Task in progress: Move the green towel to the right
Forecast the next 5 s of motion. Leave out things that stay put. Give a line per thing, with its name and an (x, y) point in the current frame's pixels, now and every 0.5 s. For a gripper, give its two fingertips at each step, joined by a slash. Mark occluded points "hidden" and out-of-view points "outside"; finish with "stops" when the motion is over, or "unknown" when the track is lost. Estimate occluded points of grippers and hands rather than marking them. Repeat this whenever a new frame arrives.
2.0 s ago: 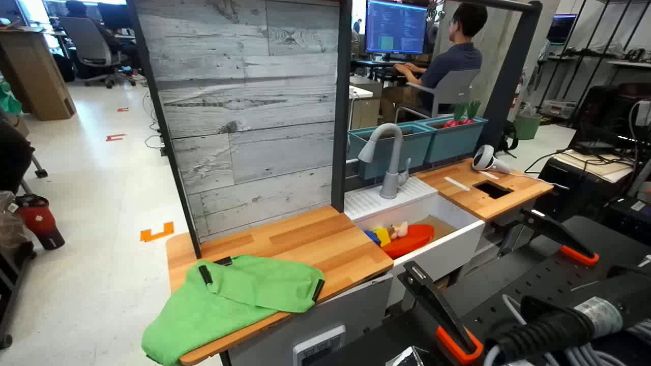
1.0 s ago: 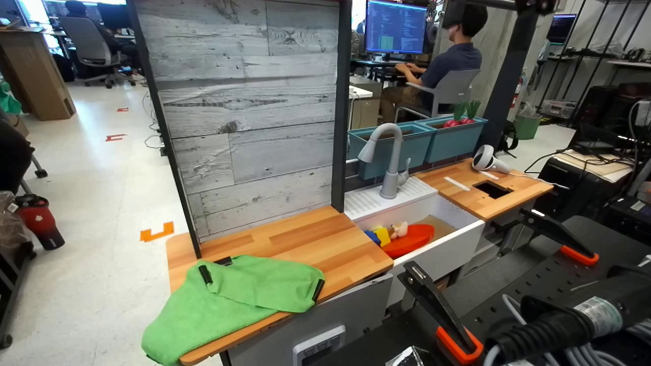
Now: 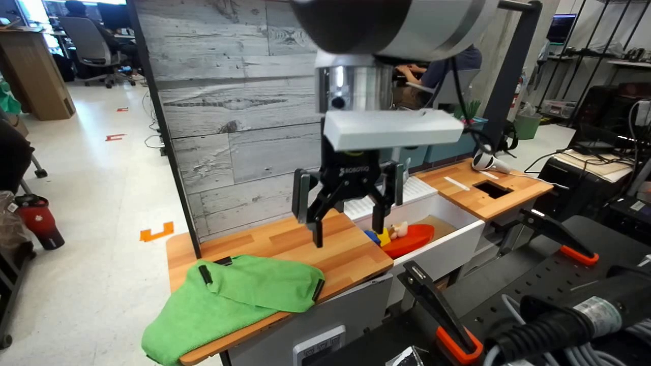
gripper: (376, 231)/(322, 244) (353, 249)/(300, 262) (336, 245)/(281, 251) (307, 255)/(252, 257) (289, 272)/(236, 274) (280, 273)/(230, 275) (283, 269)/(236, 269) (286, 266)/(241, 266) (301, 253)/(259, 252) (299, 256)/(257, 254) (285, 285)/(236, 287)

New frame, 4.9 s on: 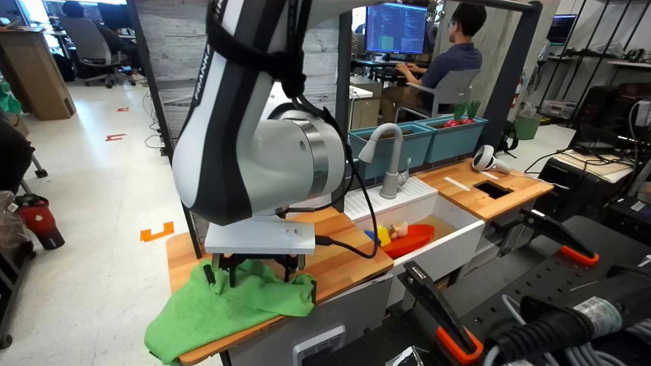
green towel: (226, 306) (228, 309) (232, 305) (232, 305) (232, 305) (232, 305) (232, 304) (243, 290) (266, 269) (277, 260) (277, 260)
gripper: (285, 282)/(236, 284) (294, 284)/(245, 288) (318, 262)/(275, 263) (314, 258)/(270, 258) (297, 280)/(246, 284) (298, 284)/(248, 288) (300, 279)/(253, 282) (309, 269)/(265, 271) (332, 252)/(291, 251) (346, 238)/(308, 234) (338, 236)/(300, 230)

